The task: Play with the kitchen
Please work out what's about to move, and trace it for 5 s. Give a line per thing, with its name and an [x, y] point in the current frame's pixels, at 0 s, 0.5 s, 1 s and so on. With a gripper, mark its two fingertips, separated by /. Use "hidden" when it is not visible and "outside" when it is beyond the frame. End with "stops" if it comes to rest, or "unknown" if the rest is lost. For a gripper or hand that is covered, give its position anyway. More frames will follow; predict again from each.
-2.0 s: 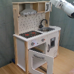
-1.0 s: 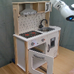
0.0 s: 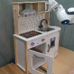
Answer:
gripper: outside/[56, 1] outside/[55, 3] outside/[54, 4] [50, 0]/[52, 6] [49, 0]/[51, 6] [48, 1]/[48, 7] [45, 2]/[45, 8] [43, 2]/[43, 9] [41, 3]/[40, 10] [39, 3]/[39, 10] [39, 3]/[38, 10]

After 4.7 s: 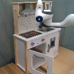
white toy microwave door: [48, 7] [48, 7] [48, 7] [48, 7] [49, 7] [50, 7] [51, 7] [52, 7] [53, 7] [54, 7] [55, 7]
gripper: [39, 3]/[38, 10] [40, 3]/[39, 10] [42, 3]/[40, 9] [42, 7]/[42, 7] [45, 8]/[45, 8] [48, 8]/[48, 8] [50, 7]/[50, 7] [51, 7]/[51, 7] [53, 8]/[53, 8] [55, 8]/[55, 8] [56, 8]/[56, 8]

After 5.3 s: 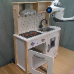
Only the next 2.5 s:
white toy microwave door: [56, 7] [57, 7] [57, 7] stops
gripper: [57, 8]/[57, 8] [59, 9]/[59, 9] [60, 8]/[60, 8] [59, 8]/[59, 8] [59, 5]/[58, 11] [58, 4]/[56, 11]

